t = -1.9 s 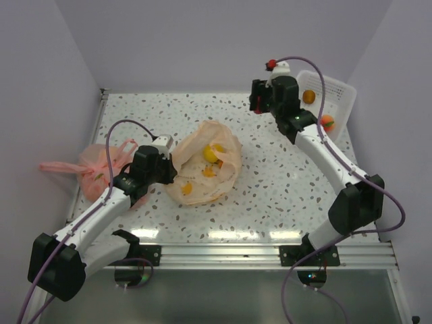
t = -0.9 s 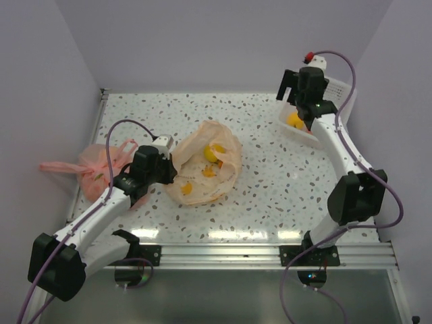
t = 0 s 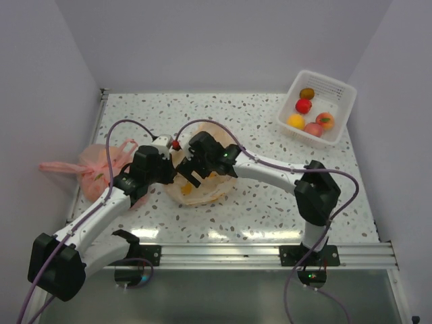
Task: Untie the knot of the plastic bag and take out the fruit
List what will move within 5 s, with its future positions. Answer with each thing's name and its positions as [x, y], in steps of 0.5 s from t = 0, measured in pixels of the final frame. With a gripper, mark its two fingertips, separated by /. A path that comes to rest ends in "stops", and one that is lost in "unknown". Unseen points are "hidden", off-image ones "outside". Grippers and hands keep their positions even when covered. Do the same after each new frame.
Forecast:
pale orange plastic bag: [205, 165] [204, 164] [205, 162] [205, 163] [205, 163] [205, 163] [205, 163] [205, 163] [214, 156] [213, 170] [211, 176]
yellow lemon: hidden hidden hidden hidden [199, 163] [232, 118] hidden [300, 109] stops
robot's left gripper: [176, 172]/[176, 172] [177, 172]/[177, 172] [178, 173]/[178, 173] [178, 173]/[178, 173] [177, 173]/[177, 173] [176, 172]/[176, 172] [176, 172]/[176, 172] [176, 173]/[176, 173] [178, 155]/[178, 155] [186, 185]/[186, 185] [181, 184]/[181, 184]
robot's right gripper: [190, 180]/[203, 161] [203, 155]/[220, 140] [204, 160]/[219, 147] [205, 159]/[217, 149] [200, 171]/[209, 159] [220, 132]/[232, 121] [298, 108]/[314, 113] [303, 109]/[323, 120] [251, 130]/[272, 129] [213, 169]/[232, 160] [198, 187]/[215, 177]

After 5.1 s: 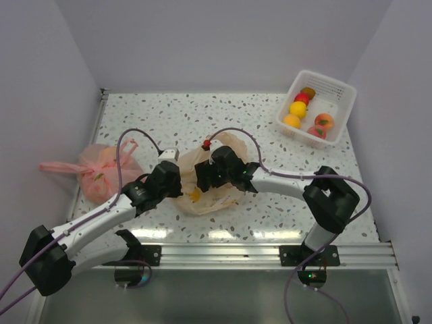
pale orange plastic bag: [211, 176] [211, 174] [211, 173] [213, 168] [215, 168] [214, 168] [213, 168] [205, 169] [199, 171] [206, 171] [209, 168]
dark green avocado: hidden hidden [207, 172] hidden [314, 111] [312, 116] [308, 123] stops
red strawberry-like fruit with orange tip: hidden hidden hidden [229, 164] [229, 164] [229, 164] [229, 164] hidden hidden [182, 176] [183, 176]
robot's left gripper: [181, 185]/[181, 185] [181, 186]/[181, 186] [181, 180]/[181, 180] [180, 171]/[180, 171] [179, 169]/[179, 169] [180, 169]/[180, 169] [181, 170]/[181, 170] [181, 171]/[181, 171] [173, 170]/[173, 170] [176, 172]/[176, 172] [177, 169]/[177, 169]
robot's right gripper: [198, 185]/[215, 176] [198, 175]/[207, 171] [204, 178]/[214, 171] [244, 131]/[257, 126] [310, 105]/[323, 110] [301, 98]/[324, 106] [234, 132]/[256, 127] [235, 162]/[236, 162] [204, 162]/[204, 162] [225, 168]/[242, 160] [215, 152]/[239, 141]

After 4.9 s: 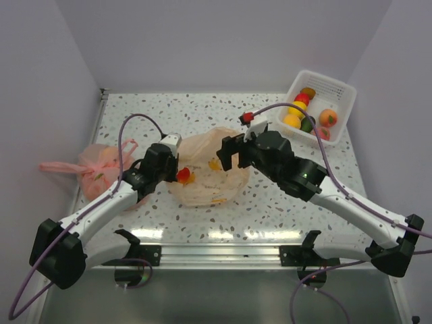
pale orange plastic bag: [209, 168] [210, 167] [212, 166] [210, 167] [207, 167] [209, 167] [211, 165] [215, 170] [221, 178] [225, 184] [224, 182]
red strawberry-like fruit with orange tip: [183, 176] [183, 177] [188, 182] [191, 181] [196, 177] [242, 119] [307, 113] [315, 108] [321, 103] stops
robot's left gripper: [177, 169]/[177, 169] [177, 171]/[177, 171] [182, 176]/[182, 176] [181, 180]/[181, 180] [177, 179]/[177, 179] [176, 176]/[176, 176] [174, 167]/[174, 167] [177, 165]/[177, 165] [187, 164]/[187, 164] [179, 160]/[196, 162] [146, 159]/[170, 161]
robot's right gripper: [218, 152]/[242, 141] [194, 181]/[214, 175] [180, 181]/[199, 179] [179, 185]/[190, 183] [191, 179]/[203, 174] [237, 120]/[251, 116] [305, 105]/[318, 111] [314, 87]/[335, 99] [312, 109]/[337, 114] [302, 153]/[328, 153] [328, 180]/[360, 181]

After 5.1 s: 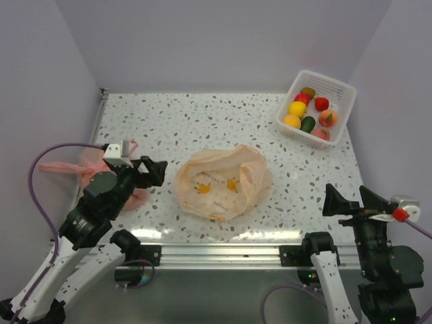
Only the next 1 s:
robot's left gripper: [142, 159]/[166, 161] [80, 172]/[102, 166] [72, 177]/[93, 167]
robot's right gripper: [330, 182]/[362, 183] [337, 187]/[369, 191] [337, 188]/[370, 192]

